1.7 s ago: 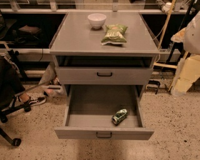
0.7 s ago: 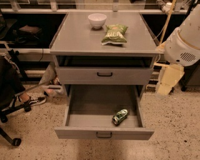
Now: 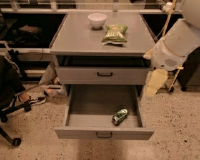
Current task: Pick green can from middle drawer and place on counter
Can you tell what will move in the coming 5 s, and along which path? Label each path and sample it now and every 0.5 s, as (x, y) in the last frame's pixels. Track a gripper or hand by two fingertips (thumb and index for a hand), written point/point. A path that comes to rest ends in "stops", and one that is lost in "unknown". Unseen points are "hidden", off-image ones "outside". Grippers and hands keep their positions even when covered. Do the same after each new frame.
robot gripper: (148, 98)/(144, 56) (125, 105)/(127, 72) (114, 107)/(121, 79) (112, 106)/(121, 82) (115, 105)/(125, 84) (119, 105)/(130, 86) (121, 105)/(133, 88) (122, 107)/(133, 89) (123, 109)/(131, 91) (125, 110)/(130, 90) (125, 109)/(131, 88)

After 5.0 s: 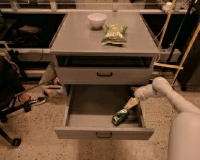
green can: (120, 117) (120, 117) (120, 117) (120, 117) (120, 117) (120, 117) (120, 117) (120, 117) (120, 115) (119, 114) (119, 112)
robot gripper: (125, 109)/(131, 88) (127, 110)/(134, 86) (127, 113)/(133, 87) (126, 117)/(129, 91) (125, 125)/(123, 98) (126, 126)/(122, 101) (123, 127)/(117, 100) (120, 127)/(112, 99) (118, 125)/(112, 101) (117, 122)/(112, 104) (115, 119)/(112, 108)

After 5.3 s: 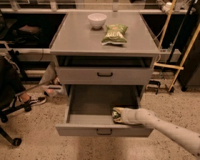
green can: (120, 114) (127, 115) (130, 117) (131, 114) (130, 110) (130, 102) (130, 89) (136, 77) (143, 65) (144, 54) (133, 42)
grey drawer with black handle: (104, 109) (104, 112) (104, 114) stops
robot gripper: (114, 120)/(113, 109) (123, 121)/(124, 109) (127, 123)/(128, 111) (128, 121)/(129, 108) (127, 118)/(128, 106) (127, 114)/(125, 102) (126, 104)/(123, 92) (132, 92)/(129, 79) (138, 80)/(135, 67) (139, 68)/(136, 55) (131, 55)/(126, 43)
human hand: outside outside outside outside outside outside outside outside outside (4, 54)/(9, 55) (8, 60)/(14, 62)

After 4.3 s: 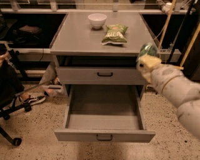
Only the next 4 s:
green can: (147, 58) (137, 46) (126, 34) (118, 27) (112, 28) (107, 27) (106, 28) (105, 28) (85, 40)
robot gripper: (142, 72)/(139, 59) (134, 59)/(130, 47) (125, 47)/(120, 35) (119, 38)/(112, 28) (114, 39)/(105, 31) (110, 41)/(100, 33) (109, 41)/(100, 33) (109, 41)/(99, 33) (119, 48)/(92, 27)
human hand: (3, 52)/(8, 53) (7, 58)/(13, 59) (10, 64)/(17, 66) (8, 65)/(15, 67) outside outside outside outside outside

